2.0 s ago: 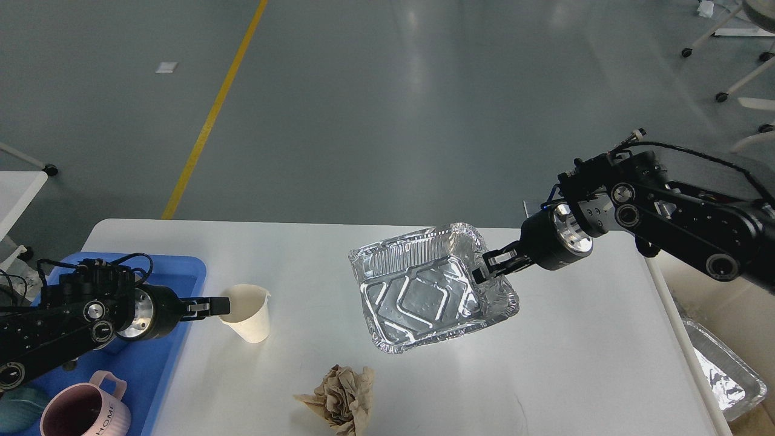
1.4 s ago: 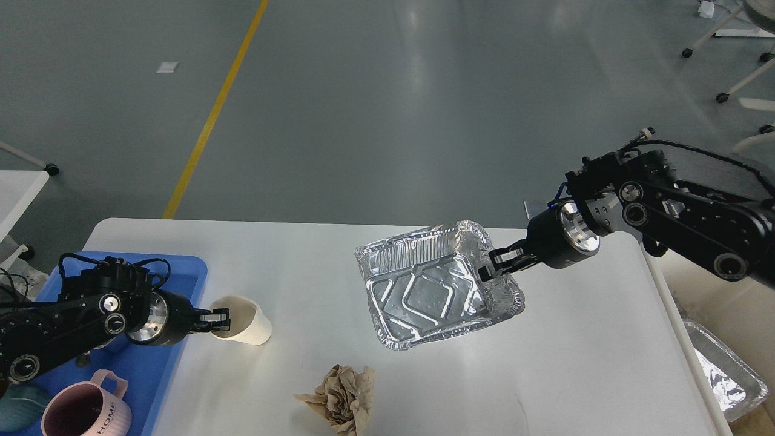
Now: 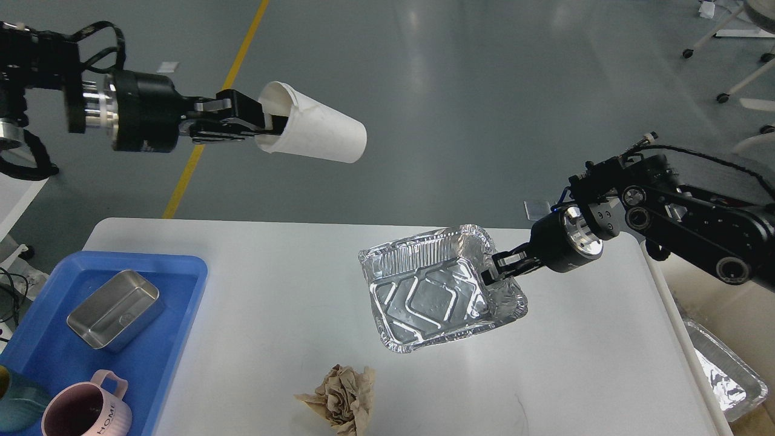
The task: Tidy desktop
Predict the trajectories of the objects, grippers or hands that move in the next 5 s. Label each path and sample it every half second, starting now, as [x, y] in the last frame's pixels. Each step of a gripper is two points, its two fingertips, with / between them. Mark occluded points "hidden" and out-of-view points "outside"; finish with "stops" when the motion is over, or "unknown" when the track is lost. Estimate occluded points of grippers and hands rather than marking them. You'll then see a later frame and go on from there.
white paper cup: [311, 126] [453, 228] [456, 236] [446, 187] [444, 237] [448, 248] [453, 256] [449, 266] [446, 278] [443, 287] [444, 292]
robot's left gripper: [293, 120]/[293, 120] [440, 224]/[439, 224] [447, 228]/[447, 228] [431, 170]/[430, 169] [435, 223]/[433, 222] [454, 235]/[434, 226] [465, 232]/[425, 214] [420, 137]/[375, 133] [290, 187]/[257, 187] [214, 258]/[180, 256] [168, 249]/[136, 252]

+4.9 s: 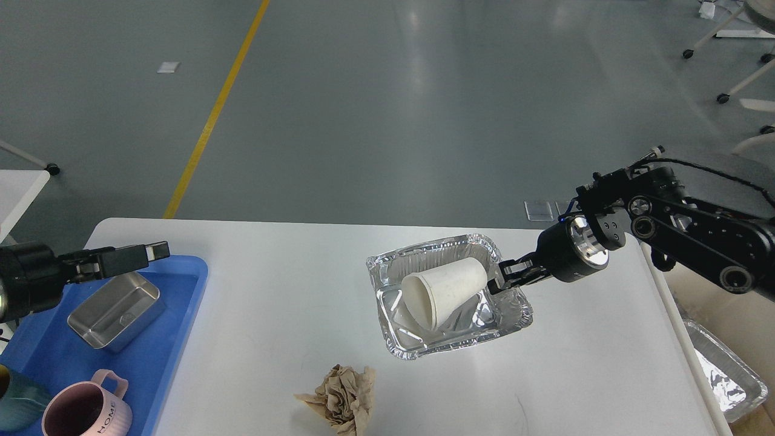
crumpled brown paper: [340, 398] [340, 398] [340, 398] [340, 398] [352, 409] [347, 418] [282, 377] [221, 234] [290, 174] [408, 296] [401, 301]
robot's left gripper: [170, 241]/[137, 245] [140, 331]/[106, 332] [201, 333]/[166, 335] [337, 380]/[304, 376] [381, 396]/[357, 390] [351, 413]/[351, 413] [296, 370]/[296, 370] [223, 205]/[223, 205] [293, 145]/[293, 145] [420, 269]/[420, 269] [418, 276]/[401, 275]

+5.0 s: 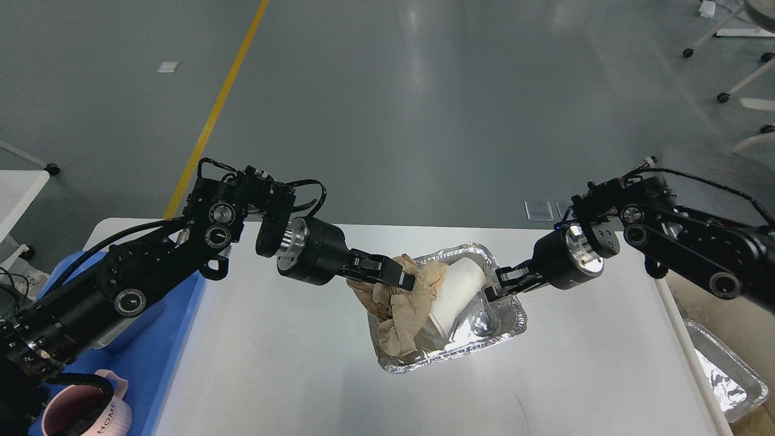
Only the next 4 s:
white paper cup: [447, 296] [450, 290] [457, 287] [474, 270] [550, 202] [670, 226] [751, 290] [760, 338] [724, 369]
aluminium foil tray: [446, 308] [449, 304] [454, 300] [470, 278] [541, 212] [661, 229] [747, 290] [761, 336] [729, 363]
crumpled brown paper: [401, 302] [402, 291] [410, 303] [428, 282] [505, 192] [630, 201] [730, 263] [748, 311] [708, 332]
robot's left gripper: [419, 278]/[402, 276] [419, 261]/[392, 259] [425, 247]/[390, 248] [386, 130]/[359, 152] [277, 40]/[274, 84] [232, 44]/[245, 90] [210, 49]/[230, 95] [200, 65]/[222, 110] [199, 69]/[221, 115]
robot's right gripper: [482, 294]/[482, 294] [485, 291]/[485, 291] [489, 290]/[489, 290] [506, 279]/[506, 279] [566, 227]/[566, 227] [695, 248]/[695, 248] outside outside outside

